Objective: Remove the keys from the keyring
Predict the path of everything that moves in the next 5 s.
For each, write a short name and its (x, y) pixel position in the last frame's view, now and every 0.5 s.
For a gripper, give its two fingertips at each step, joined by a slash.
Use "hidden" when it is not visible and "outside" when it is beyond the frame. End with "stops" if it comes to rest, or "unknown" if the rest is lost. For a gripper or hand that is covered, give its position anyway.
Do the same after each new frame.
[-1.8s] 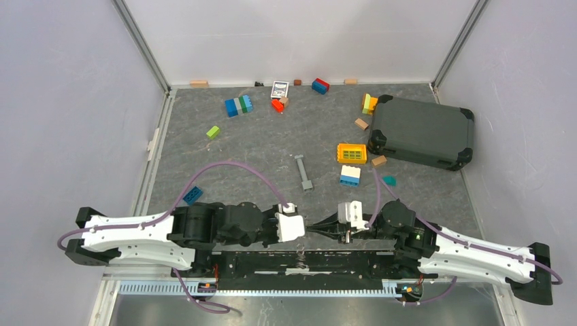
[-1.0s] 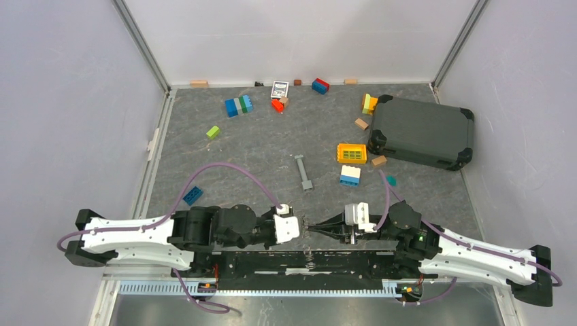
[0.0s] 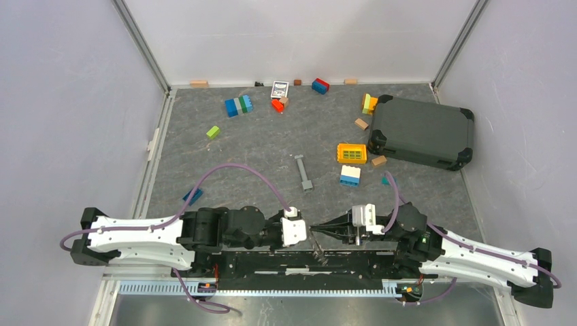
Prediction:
large metal keyring: (315, 241) (310, 241) (313, 240) (308, 241) (304, 243) (300, 245) stops
robot's left gripper: (307, 229)/(308, 236) (304, 223)/(306, 233) (304, 222)/(306, 231) (308, 227)/(309, 232) (309, 231)/(309, 231) (302, 234)/(302, 234) (298, 236)/(298, 236) (298, 234)/(298, 234) (297, 233)/(297, 233) stops
robot's right gripper: (310, 227)/(310, 227) (310, 226)/(310, 226) (310, 227)/(310, 227) (310, 227)/(310, 227) (310, 228)/(310, 228) (309, 232)/(309, 223) (303, 234)/(303, 225) (300, 234)/(300, 227) (298, 234)/(298, 228) (298, 232)/(298, 230) (299, 228)/(299, 228)

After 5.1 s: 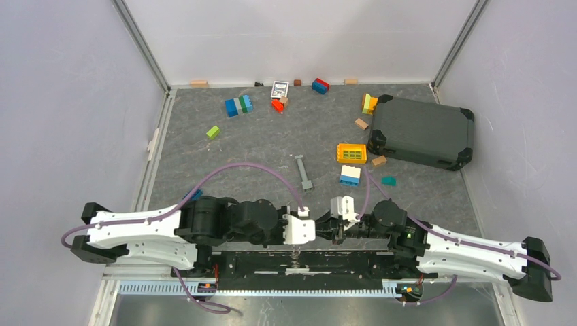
large metal keyring: (296, 245) (301, 243) (305, 242) (307, 242) (307, 242) (307, 242) (304, 242) (297, 244) stops
robot's left gripper: (295, 226)/(295, 231) (294, 225)/(295, 233) (298, 222)/(299, 229) (300, 225)/(301, 230) (300, 225)/(301, 231) (304, 227)/(305, 235) (305, 234)/(305, 234) (296, 234)/(296, 234) (290, 235)/(290, 235) stops

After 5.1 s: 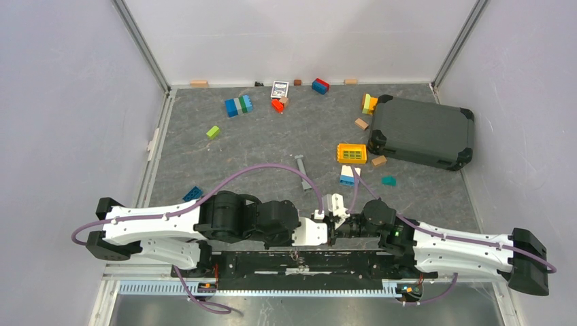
robot's left gripper: (291, 234)/(291, 234) (290, 232)/(290, 232) (291, 227)/(291, 234) (288, 221)/(289, 235) (295, 227)/(296, 241) (298, 232)/(298, 242) (299, 237)/(299, 239) (300, 238)/(300, 238) (302, 240)/(302, 240) (301, 232)/(302, 247) (302, 232)/(302, 244)
robot's right gripper: (293, 233)/(293, 230) (292, 233)/(292, 233) (298, 232)/(298, 232) (301, 234)/(301, 234) (303, 235)/(303, 235) stops

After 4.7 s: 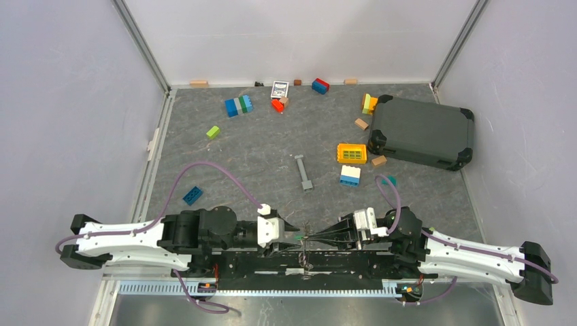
robot's left gripper: (300, 231)/(301, 245) (304, 234)/(304, 243) (304, 239)/(304, 239) (300, 238)/(300, 238) (298, 238)/(298, 238) (296, 235)/(296, 235) (292, 236)/(292, 236) (293, 236)/(293, 236) (294, 233)/(294, 236) (294, 223)/(295, 236) (294, 220)/(296, 236)

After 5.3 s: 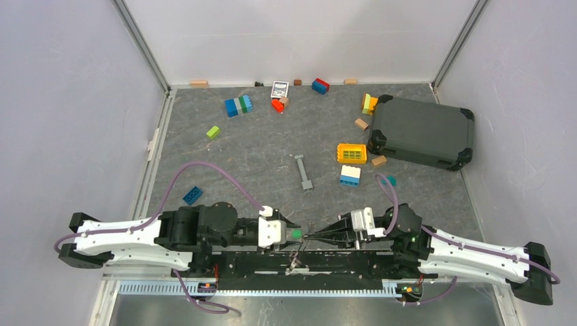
large metal keyring: (301, 247) (302, 249) (305, 250) (308, 247) (311, 242) (311, 234) (309, 226) (310, 218) (311, 213) (314, 213) (326, 221)
green-headed key: (296, 233) (296, 238) (297, 240) (299, 240) (299, 242) (287, 227) (271, 207) (267, 194) (271, 191) (269, 190) hidden
robot's left gripper: (301, 229)/(301, 242) (301, 236)/(301, 243) (302, 241)/(302, 241) (305, 242)/(305, 242) (304, 244)/(304, 244) (289, 218)/(289, 218) (262, 184)/(262, 184) (252, 180)/(268, 184) (261, 178)/(276, 186) (273, 184)/(285, 196) (276, 188)/(288, 199)
robot's right gripper: (305, 236)/(305, 236) (307, 239)/(307, 239) (308, 240)/(308, 240) (308, 238)/(308, 238) (310, 233)/(310, 233) (315, 217)/(315, 217) (319, 210)/(319, 210) (320, 204)/(320, 204) (319, 196)/(319, 196) (314, 196)/(314, 196) (334, 210)/(334, 210)

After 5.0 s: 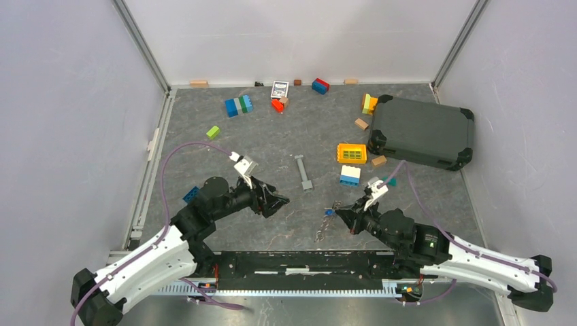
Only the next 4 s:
large metal keyring: (327, 222) (335, 225) (344, 229) (345, 230) (345, 230) (337, 226) (322, 218) (314, 218) (315, 229)
blue-headed key: (329, 213) (330, 211) (331, 210) (331, 210) (331, 210) (329, 218) (325, 233) (322, 245) (321, 254)
robot's left gripper: (276, 188)/(288, 199) (278, 191)/(290, 200) (277, 191)/(291, 199) (277, 194)/(292, 200) (276, 195)/(291, 202) (276, 194)/(290, 200) (273, 178)/(287, 190) (284, 196)/(290, 213) (299, 214)/(302, 235)
robot's right gripper: (336, 210)/(336, 210) (359, 224)/(364, 223) (356, 212)/(370, 211) (357, 204)/(366, 204) (354, 210)/(359, 210) (354, 203)/(354, 203) (323, 198)/(323, 198) (317, 219)/(317, 219) (317, 220)/(317, 220)

